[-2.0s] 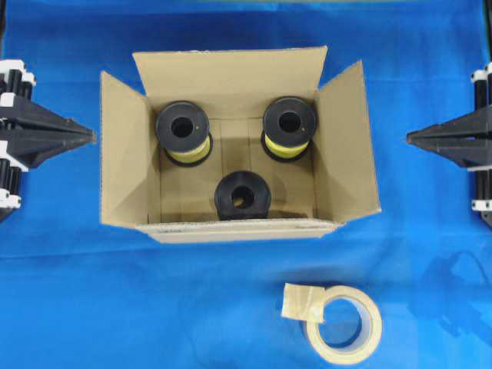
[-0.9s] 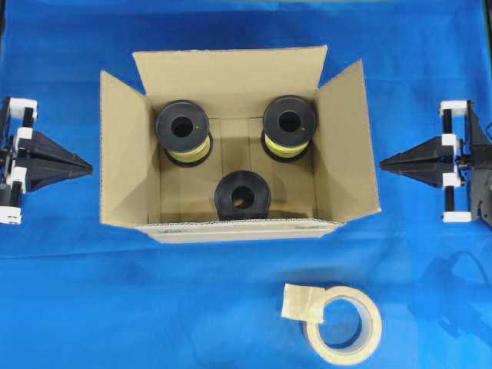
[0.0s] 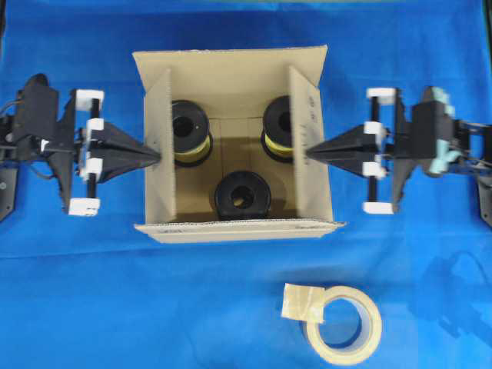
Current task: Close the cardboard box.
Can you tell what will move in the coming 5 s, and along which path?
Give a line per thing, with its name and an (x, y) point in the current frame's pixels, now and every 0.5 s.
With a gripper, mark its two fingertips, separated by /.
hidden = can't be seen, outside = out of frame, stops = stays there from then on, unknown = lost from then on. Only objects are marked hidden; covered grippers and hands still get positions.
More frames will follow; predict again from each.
cardboard box: (237, 145) (237, 145) (237, 145) (237, 145) (237, 137) (237, 132) stops
robot's left gripper: (157, 156)/(157, 160) (190, 154)/(190, 157) (201, 154)/(201, 157) (227, 136)/(228, 139) (264, 100)/(265, 103) (265, 90)/(266, 93) (268, 96)/(269, 99) (268, 96)/(269, 99) (268, 95)/(268, 98) stops
robot's right gripper: (311, 156)/(312, 150) (280, 154)/(281, 148) (275, 157)/(276, 152) (274, 157)/(275, 151) (274, 157)/(275, 151) (274, 157)/(275, 151) (274, 157)/(275, 151) (287, 149)/(288, 142) (348, 229)/(346, 221) (338, 287)/(335, 280) (321, 228)/(320, 221)

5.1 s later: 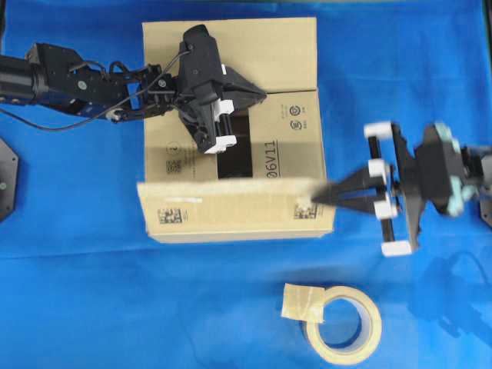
cardboard box: (237, 131) (237, 131) (237, 131) (237, 132) (237, 132) (237, 133) (237, 141) (237, 159) (238, 165) stops
robot's left gripper: (265, 93)/(266, 96) (265, 94)/(266, 97) (267, 97)/(267, 100) (265, 74)/(266, 78) outside outside/(235, 1) (239, 28)/(240, 31) (236, 93)/(236, 96) (222, 141)/(222, 145) (214, 149)/(214, 152) (214, 149)/(215, 152)
robot's right gripper: (318, 203)/(317, 196) (308, 187)/(308, 181) (307, 187)/(308, 182) (306, 186)/(307, 181) (305, 186)/(305, 180) (305, 186)/(305, 180) (304, 185)/(305, 179) (304, 184)/(305, 179) (304, 180)/(304, 174) (304, 170)/(304, 164) (304, 156)/(305, 151)

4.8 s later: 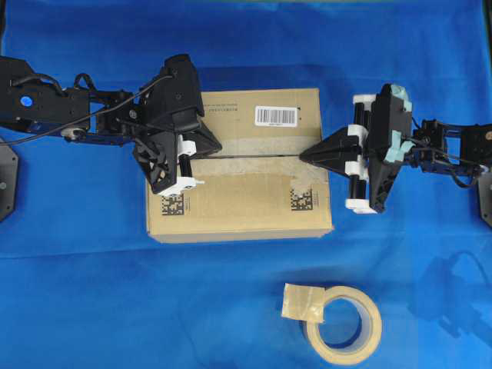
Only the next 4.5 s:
robot's left gripper: (214, 149)/(215, 151) (216, 152)/(216, 155) (201, 157)/(201, 160) (165, 155)/(165, 158) stops

